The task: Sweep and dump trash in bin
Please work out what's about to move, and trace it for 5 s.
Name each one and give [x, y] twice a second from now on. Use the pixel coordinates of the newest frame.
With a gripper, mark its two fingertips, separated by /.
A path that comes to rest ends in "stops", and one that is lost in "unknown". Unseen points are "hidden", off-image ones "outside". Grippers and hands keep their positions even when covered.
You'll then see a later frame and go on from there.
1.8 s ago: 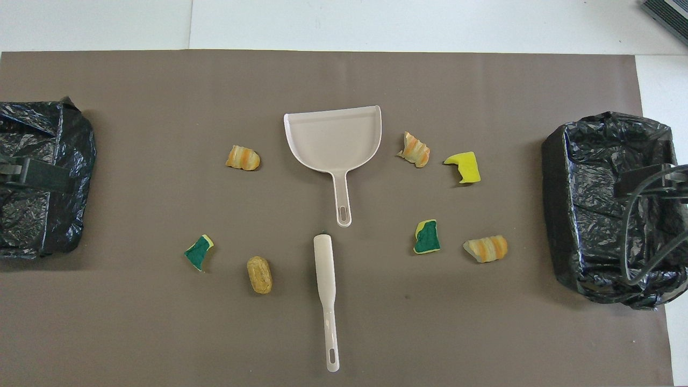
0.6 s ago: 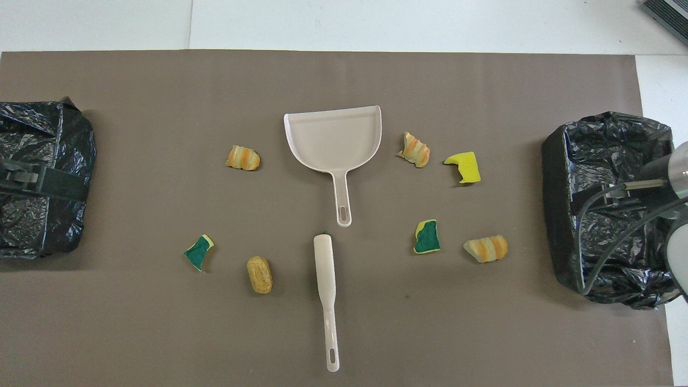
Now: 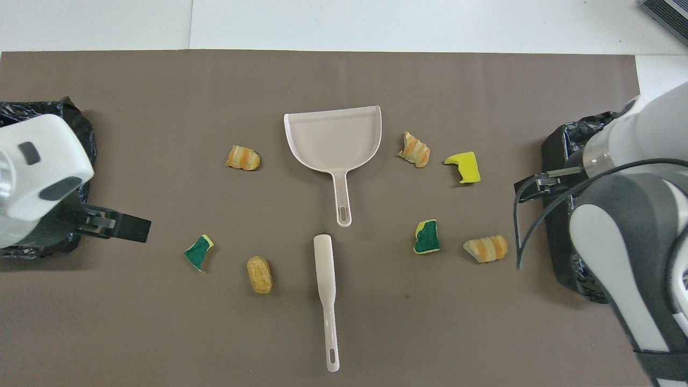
beige dustpan: [334, 151] [334, 151] [334, 151] [334, 151] [334, 151] [334, 151] [334, 151] [334, 151] [333, 147] [331, 160] [326, 212]
beige hand brush: [327, 298] [327, 298] [327, 298] [327, 298] [327, 298] [311, 294] [251, 272] [196, 218] [193, 149] [198, 127] [202, 140]
robot's left gripper: [148, 232]/[86, 221] [280, 294]/[226, 286] [327, 318]/[282, 312] [349, 328]/[308, 322] [343, 329]/[314, 326] [324, 329]/[313, 329] [246, 309]/[233, 307] [178, 253]/[167, 247] [172, 174]/[162, 167] [171, 149]/[164, 140] [174, 160]/[169, 151]
robot's right gripper: [567, 190]/[518, 195] [491, 190]/[446, 193] [438, 181]/[393, 177] [386, 172]/[343, 168] [367, 183]/[326, 189] [361, 186]/[323, 197] [358, 185]/[330, 193] [354, 187]/[331, 194] [358, 184]/[345, 188] [378, 183]/[367, 192] [383, 232]/[377, 245]

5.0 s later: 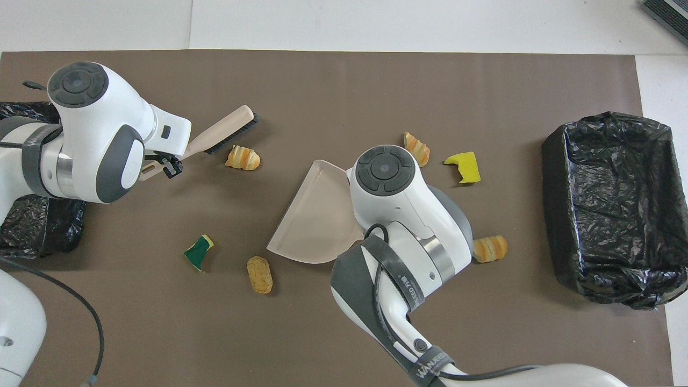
beige dustpan: [326, 217] [328, 243] [319, 269] [323, 267] [327, 264] stops
beige hand brush: [202, 142] [203, 179] [201, 235] [156, 251] [141, 268] [180, 282] [236, 293] [268, 294] [301, 292] [278, 262] [247, 234]
striped croissant piece: [243, 158] [251, 175] [265, 214] stops
green and yellow sponge piece: [199, 253] [199, 253] [199, 253] [201, 252] [202, 252] [217, 251] [256, 250] [286, 250] [316, 249] [327, 254] [330, 258]
small brown bread roll: [259, 274] [259, 274] [255, 282] [255, 282] [255, 282] [255, 282] [262, 281] [284, 281] [294, 282] stops
robot's left gripper: [175, 163]/[169, 154] [176, 202]/[170, 193] [176, 259]/[168, 250] [136, 285]/[124, 280] [127, 301]/[114, 301] [182, 310]/[169, 312] [246, 321]/[234, 323] [273, 327]/[261, 327] [307, 325]/[295, 325] [282, 295]/[269, 294] [227, 250]/[216, 248]
robot's right gripper: [384, 233]/[378, 246] [385, 255]/[381, 269] [376, 276]/[372, 290] [377, 270]/[375, 285] [384, 259]/[383, 273] stops

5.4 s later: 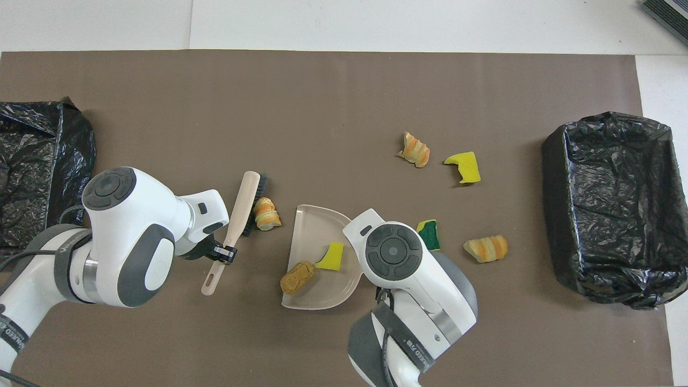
beige dustpan: [330, 258] [330, 255] [330, 254] [339, 241] [405, 198] [532, 182] [636, 182] [655, 190] [653, 190] [658, 183] [668, 176]
beige hand brush: [238, 228] [285, 259] [273, 268] [253, 297] [277, 328] [298, 347] [307, 355] stops
striped croissant piece: [267, 214] [317, 240] [322, 243] [331, 233] [392, 191] [515, 174] [619, 172] [631, 178] [605, 183] [576, 183] [576, 183]
green and yellow sponge piece: [331, 257] [338, 258] [342, 265] [350, 255] [414, 213] [540, 198] [646, 196] [656, 200] [642, 201] [634, 196] [614, 186]
small brown bread roll: [298, 277] [300, 276] [304, 287] [312, 279] [375, 239] [507, 225] [614, 225] [632, 230] [612, 239] [588, 249] [588, 249]
robot's left gripper: [228, 259]/[218, 256] [287, 295]/[276, 292] [279, 300]/[266, 299] [256, 329]/[242, 329] [280, 365]/[267, 366] outside outside [320, 386]/outside [321, 342]/[276, 341] [248, 264]/[197, 260] [164, 204]/[108, 196]
robot's right gripper: [385, 258]/[383, 272] [383, 252]/[382, 266] [383, 252]/[382, 266] [391, 242]/[390, 256] [457, 197]/[456, 212] [605, 173]/[605, 190] outside outside outside outside outside

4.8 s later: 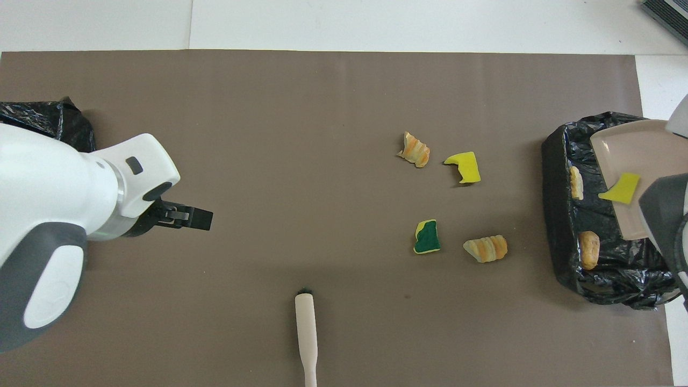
beige dustpan: [664, 177] [676, 173] [655, 152] [514, 136] [394, 149] [324, 174] [309, 177] stops
green and yellow sponge piece: [620, 188] [603, 181] hidden hidden [598, 178] stops
robot's left gripper: [197, 217]/[144, 210] [112, 201]/[51, 187] [111, 193]/[51, 179] [99, 191]/[38, 179] [86, 189]/[24, 179] stops
robot's right gripper: outside outside outside [583, 184]/[565, 196] [410, 202]/[394, 204] [328, 223]/[312, 223] [311, 219]/[297, 219] [315, 218]/[300, 217] [331, 231]/[287, 231] [329, 343]/[282, 349] outside

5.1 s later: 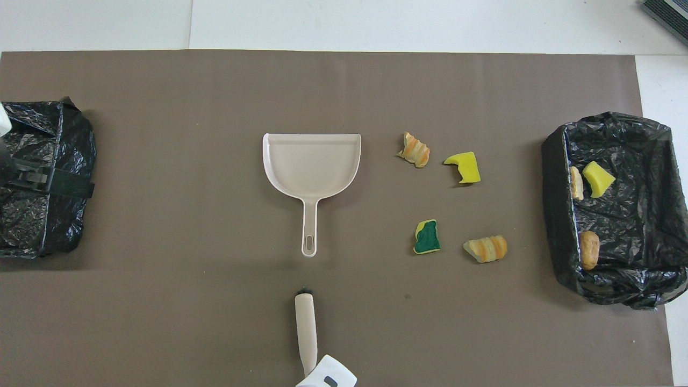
beige dustpan: [312, 176] [312, 176] [312, 176] [312, 176] [312, 176] [312, 176] [312, 176] [312, 172] [299, 170] [281, 172] [276, 181]
beige hand brush: [307, 354] [307, 354] [307, 350] [332, 335] [413, 295] [508, 258] [525, 260] [473, 264] [446, 252] [456, 226] [482, 184]
green and yellow sponge piece: [427, 236] [427, 236] [427, 236] [427, 236] [427, 236] [427, 236] [427, 236] [416, 234] [399, 229] [387, 226] [387, 226]
striped croissant piece: [486, 248] [486, 248] [486, 248] [486, 248] [486, 248] [486, 248] [485, 248] [445, 255] [412, 257] [402, 255] [402, 255]
robot's left gripper: [86, 188]/[24, 179] [92, 190]/[30, 179] [90, 188]/[28, 178] [100, 192]/[42, 180] [219, 189]/[170, 178] [314, 200]/[272, 199] [326, 211]/[286, 209] [314, 218]/[294, 215] [287, 212]/[275, 206] [245, 207]/[236, 197] [229, 207]/[223, 195]
robot's right gripper: outside outside outside [334, 382]/[321, 384] [423, 338]/[410, 340] [543, 295]/[530, 296] [551, 295]/[539, 297] [484, 300]/[473, 302] [443, 284]/[432, 286] [477, 265]/[464, 267] [510, 201]/[498, 206]

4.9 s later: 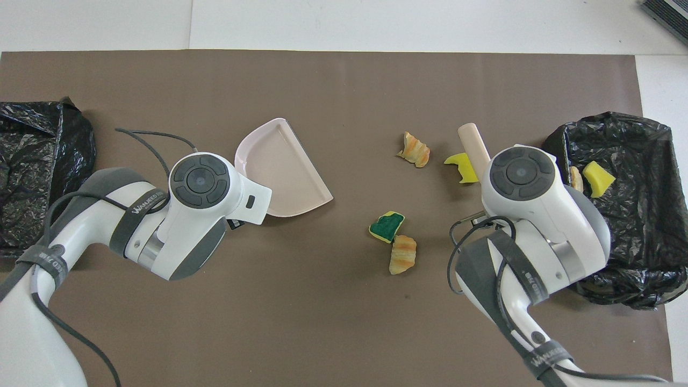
beige dustpan: [273, 176] [288, 201] [298, 239] [295, 245] [295, 245] [294, 246] [293, 249] [292, 249] [289, 245] [284, 212] [277, 196]
beige hand brush: [488, 184] [459, 185] [394, 227] [417, 248] [441, 274] [423, 283] [385, 286] [352, 272] [382, 252] [426, 198] [412, 183]
striped croissant piece: [414, 151] [414, 151] [361, 169] stops
yellow sponge piece: [464, 167] [450, 173] [385, 219] [391, 231] [412, 245] [403, 250] [359, 254] [320, 240] [314, 234] [306, 198] [298, 182]
green and yellow sponge piece: [387, 226] [387, 226] [366, 241] [359, 253] [359, 253] [359, 253] [335, 252] [301, 233] [294, 227] [284, 195] [275, 181]
striped croissant piece: [402, 255] [402, 255] hidden [401, 268] [401, 270] [393, 276] [361, 280] [299, 261] [287, 257] [283, 228] [276, 213]
robot's left gripper: [229, 204]/[223, 192] [236, 221]/[233, 208] [246, 253]/[245, 239] [244, 260]/[242, 246] [243, 262]/[241, 248] [242, 264]/[240, 250] [241, 267]/[240, 253] [241, 267]/[239, 253] [238, 267]/[235, 253] [230, 239]/[226, 226] [225, 222]/[219, 209]
robot's right gripper: [510, 213]/[498, 217] [478, 208]/[468, 213] [415, 254]/[404, 257] [437, 275]/[425, 278] [463, 311]/[451, 313] [439, 319]/[427, 320] [391, 324]/[380, 324] [356, 312]/[345, 310] [391, 301]/[380, 302] [455, 228]/[444, 234] [439, 195]/[431, 203]

